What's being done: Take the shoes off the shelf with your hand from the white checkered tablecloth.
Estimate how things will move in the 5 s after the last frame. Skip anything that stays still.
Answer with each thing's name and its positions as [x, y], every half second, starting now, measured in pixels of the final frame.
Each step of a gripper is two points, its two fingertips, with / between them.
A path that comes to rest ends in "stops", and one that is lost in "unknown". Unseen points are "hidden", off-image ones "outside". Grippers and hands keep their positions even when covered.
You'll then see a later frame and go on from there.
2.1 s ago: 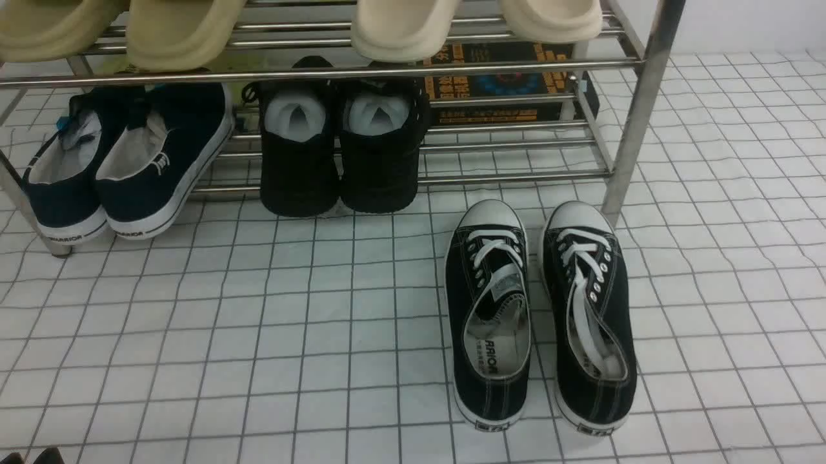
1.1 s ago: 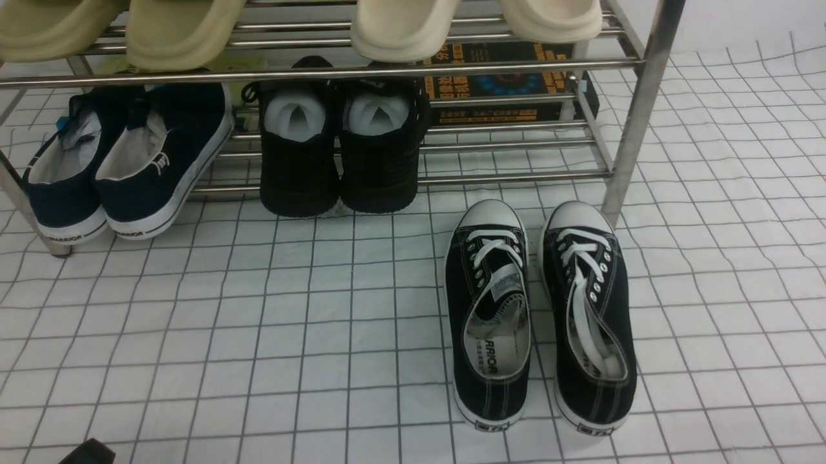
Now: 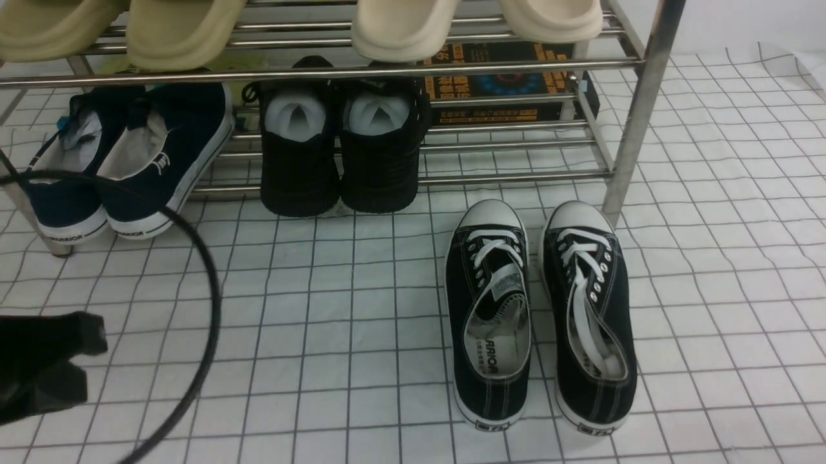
navy slip-on shoe: [76, 165] [76, 165] [76, 165] [78, 162] [79, 160] [54, 194] [10, 253] [58, 329] [59, 341] [67, 351] [67, 351]
robot's left gripper: [70, 378]/[70, 378] outside [11, 178]/[34, 161] [23, 197]/[64, 162] [36, 209]/[70, 180] [35, 223]/[40, 220] outside outside outside [13, 194]/[60, 171] [95, 178]/[132, 159]

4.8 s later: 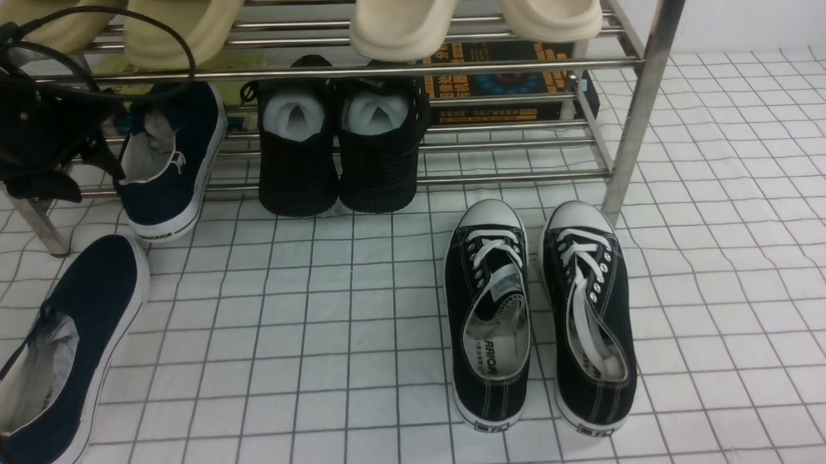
navy slip-on shoe with white logo: [172, 160] [168, 163] [149, 200] [154, 265] [167, 293] [171, 331] [190, 342] [184, 347] [187, 352] stops
robot's left gripper: [78, 188]/[117, 168] [122, 182]/[151, 169] [76, 190]/[79, 189] [135, 291]/[139, 290] [135, 338]/[138, 337] [131, 363]/[134, 362] [161, 369]/[164, 369] [126, 359]/[131, 359] [30, 284]/[86, 284] [19, 352]/[19, 352] [44, 357]/[45, 357]

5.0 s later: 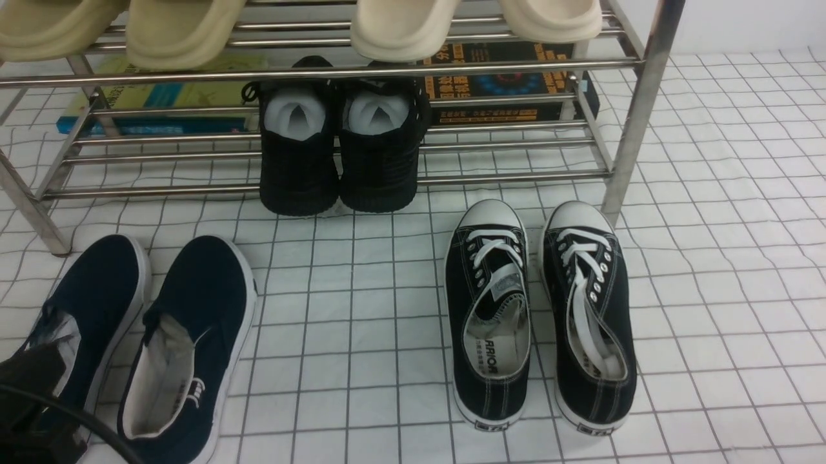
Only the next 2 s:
robot's left gripper: [44, 357]/[45, 357] [21, 419]/[25, 419] outside outside outside

